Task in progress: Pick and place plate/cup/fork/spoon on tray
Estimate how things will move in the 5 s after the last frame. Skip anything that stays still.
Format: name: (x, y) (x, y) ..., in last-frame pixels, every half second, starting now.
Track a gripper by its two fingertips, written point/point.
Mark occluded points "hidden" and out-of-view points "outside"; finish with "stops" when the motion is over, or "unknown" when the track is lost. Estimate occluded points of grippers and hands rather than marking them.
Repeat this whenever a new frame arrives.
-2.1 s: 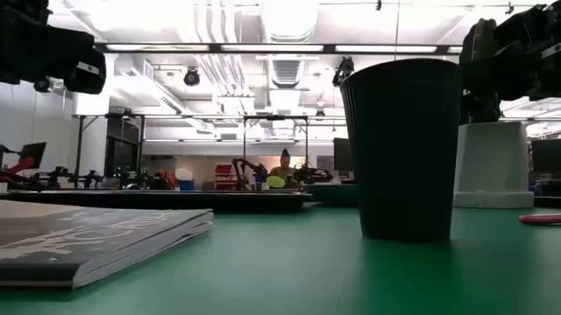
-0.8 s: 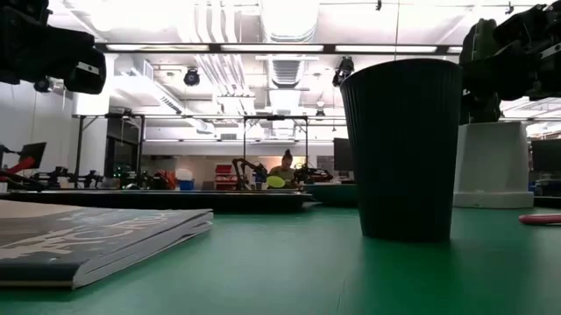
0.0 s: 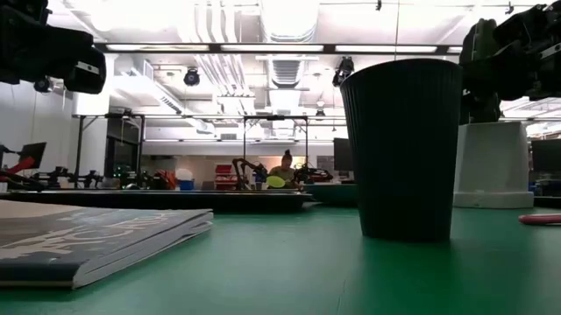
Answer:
black ribbed cup: (402, 149) (402, 149) (402, 149) (402, 149) (402, 149) (402, 149) (402, 149) (402, 149) (402, 149) (402, 148) (392, 140)
left gripper: (95, 77)/(102, 77) (93, 61)/(99, 61) (88, 39)/(94, 38) (78, 27)/(84, 25) (69, 19)/(75, 17) stops
right gripper: (456, 86)/(463, 86) (453, 82)/(459, 84) (454, 73)/(460, 77) (455, 52)/(461, 54) (417, 35)/(423, 37) (348, 36)/(355, 36) (333, 31)/(359, 40) (326, 46)/(360, 58) (330, 59)/(363, 72) (343, 81)/(374, 90) (338, 91)/(352, 96)

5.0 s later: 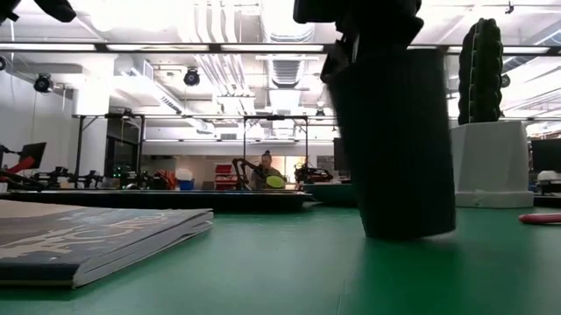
black ribbed cup: (397, 144) (328, 99) (258, 54) (254, 92) (260, 135) (259, 156) (259, 173) stops
left gripper: (67, 18)/(74, 17) (67, 18)/(74, 17) (67, 18)/(74, 17) (67, 18)/(74, 17) (67, 18)/(74, 17) (67, 18)/(74, 17) (67, 18)/(74, 17) (67, 18)/(74, 17) (67, 18)/(74, 17) (67, 18)/(74, 17) (87, 3)/(93, 2)
right gripper: (340, 93)/(355, 98) (302, 66)/(313, 71) (264, 40)/(271, 43) (265, 81)/(270, 83) (269, 122)/(274, 124) (265, 140)/(270, 142) (263, 154)/(269, 156) (269, 145)/(279, 149) (276, 106)/(286, 110) (287, 10)/(291, 10) (345, 14)/(345, 26)

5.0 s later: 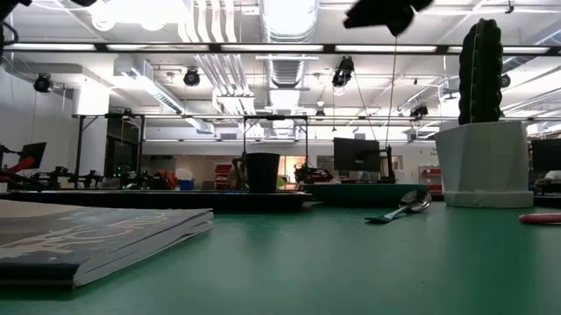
teal plate: (366, 194) (366, 194) (366, 194) (366, 194) (366, 194) (366, 194) (366, 194) (366, 194) (362, 191) (353, 183) (331, 164)
left gripper: (87, 3)/(93, 2) outside outside (315, 18)/(322, 18) (347, 93)/(352, 92) (355, 145)/(360, 147) (349, 166)/(354, 177) (348, 168)/(356, 185) (348, 173)/(358, 193) (352, 178)/(360, 196) (333, 158)/(340, 173)
right gripper: (345, 14)/(345, 26) (395, 9)/(397, 16) (436, 7)/(442, 10) (470, 22)/(476, 25) (480, 26)/(486, 29) stops

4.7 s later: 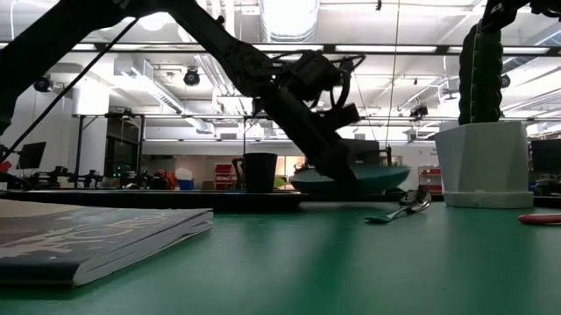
teal plate: (350, 180) (318, 153) (287, 126) (241, 120) (172, 148) (150, 171) (145, 186) stops
left gripper: (354, 180)/(361, 197) (319, 144)/(326, 157) (285, 108)/(290, 117) (242, 99)/(247, 107) (187, 132)/(192, 139) (171, 161)/(174, 171) (171, 181)/(163, 193) (176, 182)/(160, 194) (195, 164)/(188, 168) (249, 126)/(249, 128) (319, 91)/(325, 95)

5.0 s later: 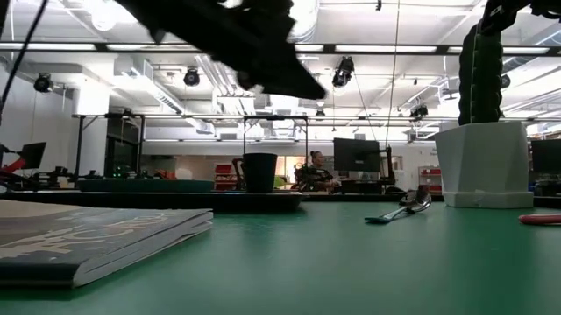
metal spoon: (403, 207) (403, 207) (403, 207) (403, 207) (403, 207) (403, 207) (403, 207) (396, 195) (378, 166) (360, 137) (299, 131)
metal fork: (398, 209) (398, 209) (398, 209) (398, 209) (398, 209) (398, 209) (398, 209) (391, 197) (374, 167) (357, 137) (295, 131)
left gripper: (319, 91)/(325, 95) (379, 120)/(391, 123) (384, 158)/(407, 161) (394, 175)/(416, 179) (404, 192)/(426, 197) (402, 200)/(420, 205) (406, 207)/(422, 212) (399, 199)/(413, 204) (377, 171)/(387, 175) (354, 142)/(362, 145) (293, 135)/(300, 137)

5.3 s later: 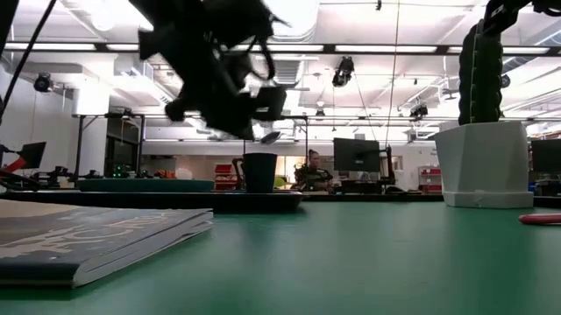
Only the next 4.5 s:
metal spoon: (250, 136) (227, 164) (227, 175) (228, 185) (230, 193) stops
metal fork: (246, 136) (224, 165) (224, 176) (226, 186) (227, 194) stops
left gripper: (246, 138)/(253, 140) (227, 167)/(233, 168) (222, 178)/(232, 178) (218, 187)/(233, 187) (217, 193)/(236, 193) (231, 173)/(247, 176) (217, 180)/(223, 180) (211, 196)/(217, 197) (215, 196)/(221, 197) (219, 195)/(224, 196)

